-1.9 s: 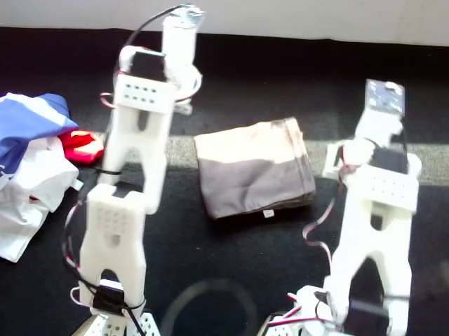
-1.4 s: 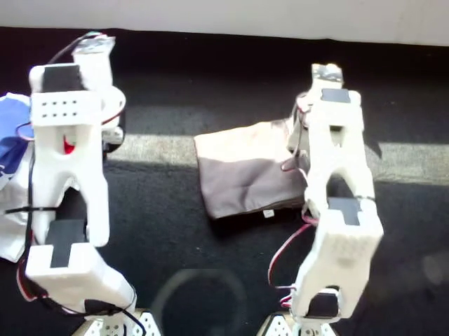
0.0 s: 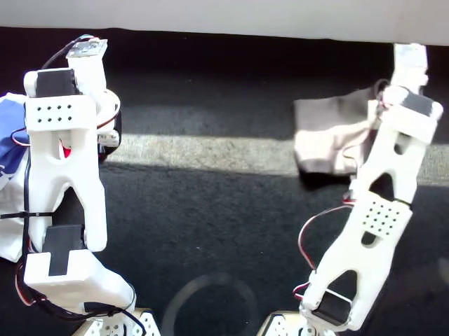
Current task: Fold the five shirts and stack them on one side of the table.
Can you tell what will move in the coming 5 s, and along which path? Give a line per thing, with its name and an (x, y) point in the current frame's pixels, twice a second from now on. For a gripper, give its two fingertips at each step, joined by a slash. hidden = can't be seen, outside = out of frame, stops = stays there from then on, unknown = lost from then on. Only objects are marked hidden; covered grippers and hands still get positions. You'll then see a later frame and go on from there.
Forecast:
folded grey shirt: (347, 133) (374, 132) stops
blue shirt: (25, 128) (25, 128) (25, 128) (25, 128) (25, 128) (25, 124) (43, 126) (127, 167) (174, 190) stops
left gripper: (98, 158)/(104, 157) (98, 158)/(104, 157) (96, 156)/(102, 155) (38, 156)/(52, 151) outside outside (27, 127)/(32, 125) (152, 131)/(159, 131) (207, 159)/(221, 160) (83, 171)/(101, 169) (11, 198)/(25, 195)
right gripper: (376, 127)/(382, 128) (396, 134)/(403, 136) (404, 132)/(420, 137) (411, 123)/(433, 129) (399, 108)/(422, 113) (380, 130)/(403, 136) (368, 174)/(392, 181) (370, 198)/(394, 207) (357, 201)/(381, 208) (314, 180)/(339, 180) (201, 160)/(224, 151)

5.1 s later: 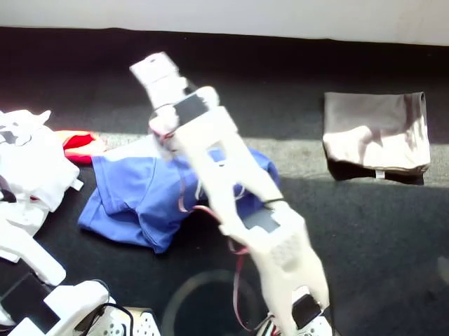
blue shirt: (174, 188) (177, 183) (195, 180) (230, 186) (237, 212) (242, 228) (242, 228) (243, 228) (243, 222) (240, 220) (239, 220)
left gripper: (0, 203)/(13, 200) (0, 202)/(16, 198) (19, 196)/(36, 193) (70, 183)/(88, 180) (126, 163)/(150, 165) (181, 162)/(206, 170) (217, 188)/(241, 200) (239, 202)/(244, 204) (222, 170)/(228, 171) (189, 160)/(209, 167) (206, 167)/(213, 169)
right gripper: (175, 157)/(197, 145) (182, 155)/(194, 148) (196, 141)/(202, 138) (229, 127)/(237, 124) (290, 177)/(305, 172) (344, 216)/(364, 215) (369, 233)/(389, 237) (369, 233)/(389, 237) (366, 237)/(385, 241) stops

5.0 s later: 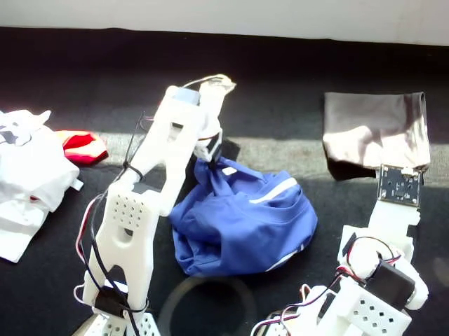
blue shirt: (239, 220) (228, 204) (203, 191) (199, 171) (199, 137) (196, 113) (177, 134) (158, 155) (182, 162) (207, 168) (223, 178)
left gripper: (206, 167)/(213, 169) (166, 129)/(172, 129) (115, 138)/(121, 137) (104, 132)/(110, 131) (93, 111)/(99, 109) (84, 97)/(90, 96) (73, 128)/(79, 127) (62, 160)/(69, 158) (75, 169)/(81, 168) (87, 179)/(93, 178) (95, 191)/(101, 189)
right gripper: (366, 237)/(385, 241) (344, 224)/(366, 229) (265, 167)/(290, 162) (259, 135)/(273, 133) (269, 91)/(275, 91) (272, 73)/(281, 72) (234, 124)/(248, 118) (195, 175)/(214, 165) (240, 181)/(254, 174) (286, 187)/(295, 184) (310, 178)/(320, 177)

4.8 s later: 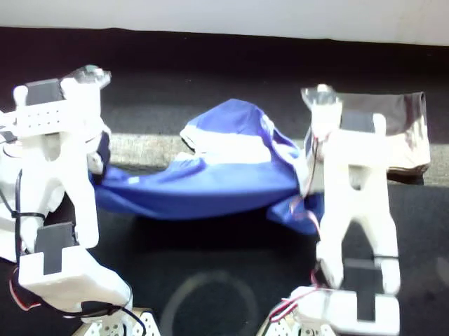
blue shirt: (222, 172) (224, 187) (227, 198) (227, 198) (227, 200) (227, 199) (227, 199) (227, 193) (238, 167) (253, 136) (260, 169)
left gripper: (94, 185)/(100, 183) (97, 200)/(103, 199) (100, 212)/(105, 211) (100, 212)/(105, 211) (100, 212)/(105, 211) (100, 211)/(105, 210) (100, 211)/(105, 209) (96, 192)/(102, 190) (97, 165)/(103, 163) (100, 138)/(106, 136) (111, 178)/(116, 176)
right gripper: (313, 190)/(319, 190) (305, 159)/(322, 157) (290, 132)/(314, 128) (245, 125)/(266, 120) (243, 133)/(258, 129) (239, 122)/(259, 118) (238, 125)/(248, 122) (241, 114)/(248, 112) (271, 73)/(278, 72) (307, 25)/(316, 24) (337, 73)/(346, 73)

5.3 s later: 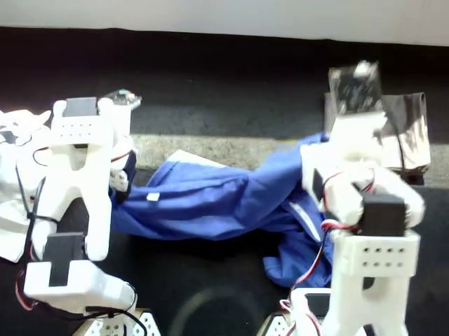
blue shirt: (235, 206) (226, 211) (224, 211) (224, 211) (224, 211) (226, 207) (242, 180) (251, 141) (250, 131) (242, 135) (263, 139)
left gripper: (116, 204)/(121, 203) (114, 220)/(135, 226) (113, 206)/(139, 211) (103, 215)/(128, 222) (100, 219)/(110, 222) (96, 202)/(101, 202) (80, 158)/(85, 158) (66, 107)/(72, 109) (46, 97)/(52, 98) (30, 101)/(37, 101) (18, 100)/(25, 100)
right gripper: (325, 148)/(333, 148) (308, 194)/(315, 194) (309, 194)/(316, 194) (316, 194)/(323, 194) (318, 194)/(325, 194) (321, 182)/(328, 182) (337, 127)/(344, 127) (365, 42)/(374, 44) (400, 8)/(412, 9) (423, 0)/(436, 0) (448, 34)/(448, 38)

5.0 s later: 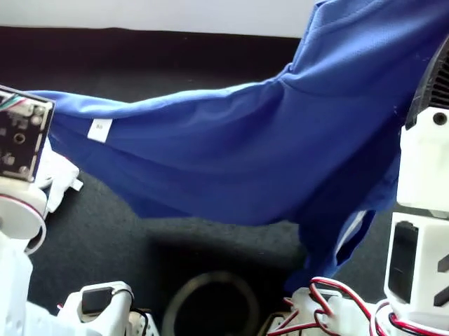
blue shirt: (263, 139) (239, 160) (261, 154) (265, 159) (271, 158) (235, 188) (190, 179) (188, 190) (189, 199) (189, 208) (191, 214)
left gripper: (18, 100)/(25, 100) (2, 111)/(8, 111) (0, 122)/(2, 123) (22, 121)/(30, 121) (7, 155)/(14, 155) (17, 148)/(24, 147) (67, 118)/(74, 118) (88, 127)/(94, 125) (89, 157)/(96, 156) (86, 192)/(93, 191) (84, 219)/(91, 218)
right gripper: (448, 34)/(448, 38) (413, 9)/(426, 12) (440, 37)/(448, 39) (448, 44)/(448, 48) (441, 37)/(445, 40) (394, 23)/(408, 25) (300, 48)/(308, 48) (271, 94)/(278, 92) (261, 129)/(268, 128) (250, 171)/(257, 168) (256, 205)/(263, 202)

